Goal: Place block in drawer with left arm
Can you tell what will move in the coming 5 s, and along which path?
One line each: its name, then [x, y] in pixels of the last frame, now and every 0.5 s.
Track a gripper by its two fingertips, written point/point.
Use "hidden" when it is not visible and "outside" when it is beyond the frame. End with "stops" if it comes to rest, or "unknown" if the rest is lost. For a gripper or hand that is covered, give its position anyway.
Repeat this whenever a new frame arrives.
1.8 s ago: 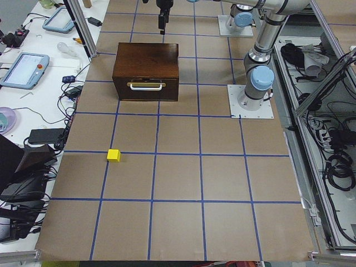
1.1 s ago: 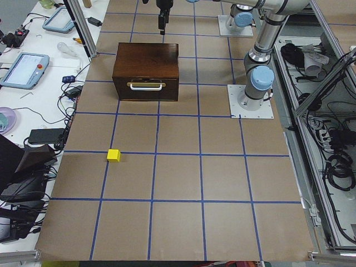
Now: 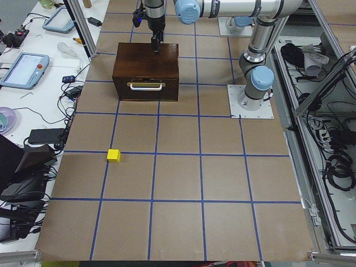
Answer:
robot's left gripper: [158, 54]/[161, 42] [152, 78]/[155, 63] [148, 94]/[150, 78] [149, 99]/[151, 84] [147, 100]/[148, 85] [148, 102]/[149, 86] [148, 103]/[150, 88] [149, 103]/[149, 88] [149, 103]/[149, 88] [148, 106]/[149, 91] [148, 108]/[150, 93]

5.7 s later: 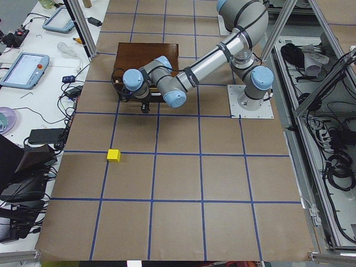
robot's left gripper: [149, 110]/[150, 95] [149, 113]/[150, 98] [150, 116]/[151, 101] [151, 119]/[151, 103] [151, 120]/[151, 104] [151, 121]/[151, 106] [151, 122]/[151, 106] [149, 121]/[149, 105] [140, 129]/[141, 113] [130, 139]/[135, 124] [124, 146]/[135, 133]

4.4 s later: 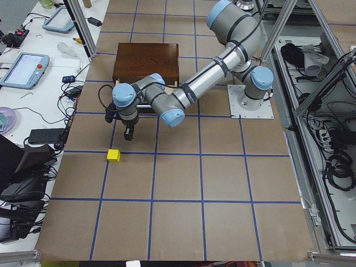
robot's left gripper: [131, 138]/[135, 123] [124, 145]/[135, 132] [119, 147]/[134, 138] [115, 150]/[132, 145] [108, 151]/[125, 150] [106, 151]/[122, 151] [105, 153]/[122, 153] [107, 154]/[123, 154] [108, 155]/[123, 155] [110, 155]/[121, 155] [111, 156]/[120, 155]

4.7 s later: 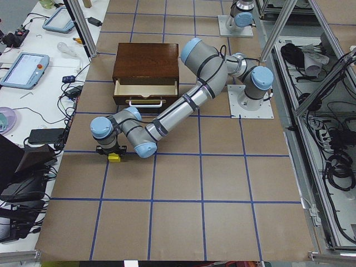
yellow block: [115, 156] [116, 145] [118, 134] [119, 123] [126, 107] [133, 91] [137, 83] [139, 85] [142, 87] [143, 89] [143, 90]
robot's left gripper: [111, 155]/[120, 155] [110, 155]/[120, 155] [111, 149]/[122, 148] [115, 124]/[126, 124] [122, 99]/[133, 99] [130, 85]/[140, 85] [135, 83]/[144, 83] [137, 85]/[147, 84] [139, 87]/[148, 87] [140, 89]/[149, 89] [139, 92]/[148, 92]

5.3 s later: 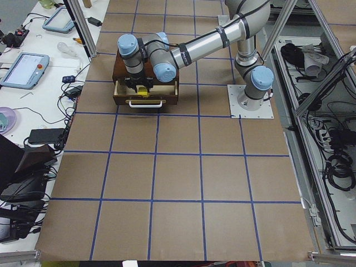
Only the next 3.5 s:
robot's left gripper: [138, 92]/[149, 92] [136, 88]/[151, 88] [138, 69]/[155, 66] [145, 46]/[161, 40] [154, 37]/[165, 28] [157, 38]/[162, 28] [156, 42]/[160, 32] [156, 41]/[159, 31]

